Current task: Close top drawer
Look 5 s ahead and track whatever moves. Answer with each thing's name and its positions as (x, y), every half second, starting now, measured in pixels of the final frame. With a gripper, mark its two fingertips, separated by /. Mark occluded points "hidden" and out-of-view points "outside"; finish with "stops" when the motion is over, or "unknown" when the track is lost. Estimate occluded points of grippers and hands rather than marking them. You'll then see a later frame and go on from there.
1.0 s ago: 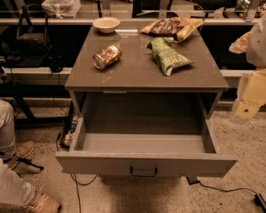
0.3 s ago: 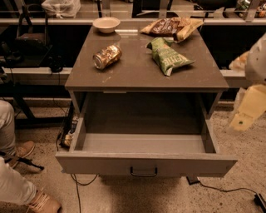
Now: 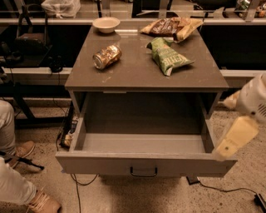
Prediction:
gray drawer with black handle: (145, 134) (145, 134) (145, 134) (145, 134) (145, 133) (145, 132) (145, 126) (145, 118) (145, 114) (145, 107) (145, 105)
robot gripper with yellow fingers: (217, 158)/(224, 103) (200, 176)/(209, 145) (195, 181)/(196, 173) (193, 187)/(190, 180) (191, 186)/(188, 180) (190, 184)/(187, 178) (188, 173)/(186, 167) (186, 159)/(183, 152) (183, 149)/(180, 142) (182, 145)/(180, 139) (182, 140)/(180, 134)

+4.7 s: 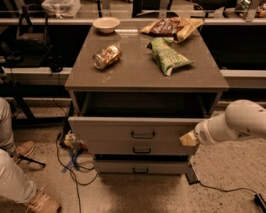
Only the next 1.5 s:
gray drawer with black handle: (145, 107) (145, 104) (144, 101) (144, 99)
robot gripper with yellow fingers: (182, 145)/(180, 139) (182, 138)/(180, 132) (182, 132)/(179, 127) (182, 128)/(179, 122)

